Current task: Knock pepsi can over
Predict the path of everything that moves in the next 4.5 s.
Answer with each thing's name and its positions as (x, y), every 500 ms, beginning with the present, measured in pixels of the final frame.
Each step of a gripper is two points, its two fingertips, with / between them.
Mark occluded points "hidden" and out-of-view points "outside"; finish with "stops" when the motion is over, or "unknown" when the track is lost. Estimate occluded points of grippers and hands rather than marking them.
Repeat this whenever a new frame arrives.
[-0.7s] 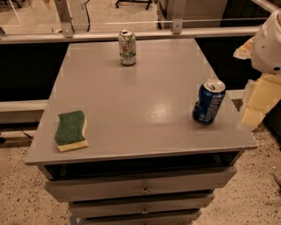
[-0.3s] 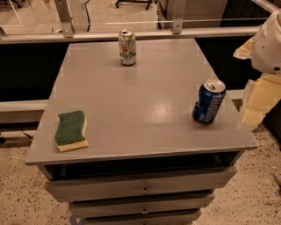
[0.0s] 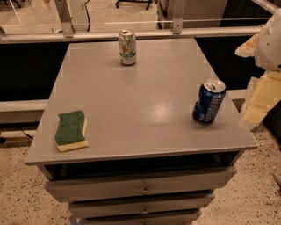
blue pepsi can: (209, 102) (209, 102) (209, 102) (209, 102) (209, 102) (199, 100) (189, 99) (170, 101) (158, 103) (157, 102)
robot gripper: (246, 126)/(236, 53) (253, 124)/(254, 60) (244, 124)/(252, 66) (228, 126)/(240, 73) (211, 127)/(228, 80) (189, 116)/(210, 73) (167, 104)/(191, 65) (147, 92)/(175, 57) (148, 89)/(177, 54) (166, 91)/(191, 56)

